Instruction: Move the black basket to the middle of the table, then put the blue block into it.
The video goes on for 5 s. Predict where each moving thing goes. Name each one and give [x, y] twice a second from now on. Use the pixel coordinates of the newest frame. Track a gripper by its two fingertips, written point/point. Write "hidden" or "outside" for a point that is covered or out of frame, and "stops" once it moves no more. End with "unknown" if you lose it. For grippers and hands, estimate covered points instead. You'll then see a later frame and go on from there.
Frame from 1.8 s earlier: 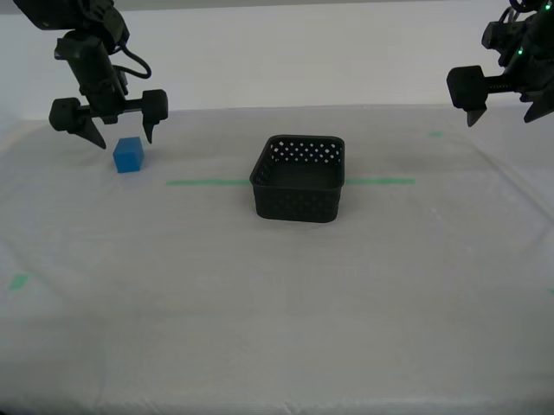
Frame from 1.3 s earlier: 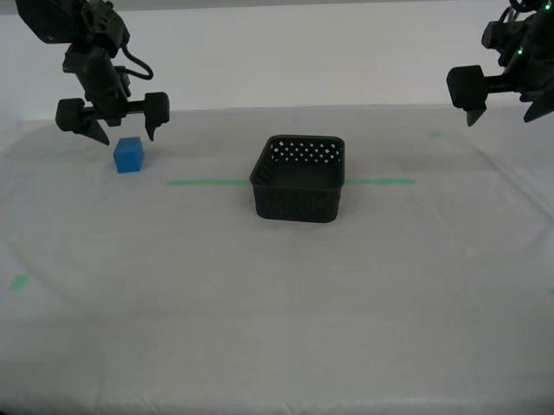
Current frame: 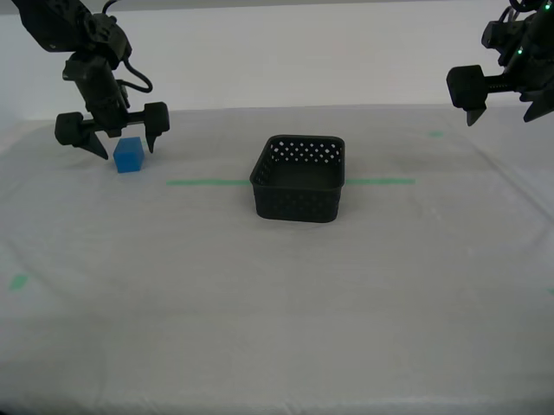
blue block: [128, 155] [128, 155] [127, 152] [124, 146] [122, 135] [135, 118] [172, 111] [207, 112] [244, 112] [267, 117] [290, 122]
left gripper: [107, 159]/[151, 153] [113, 158]/[147, 154] [113, 154]/[142, 152] [110, 148]/[137, 147] [107, 135]/[134, 135] [118, 116]/[147, 118] [154, 109]/[185, 112] [190, 111]/[220, 113] [228, 112]/[259, 113] [251, 118]/[282, 118] [275, 123]/[306, 123]

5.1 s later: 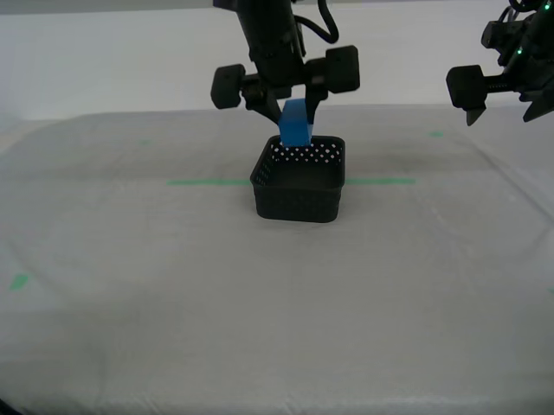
blue block: [295, 123] [297, 137] [299, 152] [301, 159] [309, 177] stops
left gripper: [280, 124]/[311, 124] [282, 139]/[313, 139] [284, 153]/[315, 154] [283, 156]/[318, 157] [277, 156]/[329, 155] [277, 152]/[331, 150] [267, 131]/[322, 129] [234, 114]/[290, 115] [180, 113]/[238, 112] [122, 111]/[182, 108] [87, 108]/[144, 102]

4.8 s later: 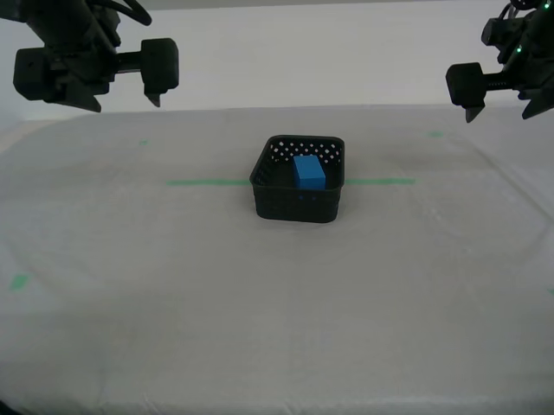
left gripper: [100, 112]/[159, 107] [79, 106]/[134, 98] [89, 105]/[140, 100] [105, 105]/[152, 102] stops

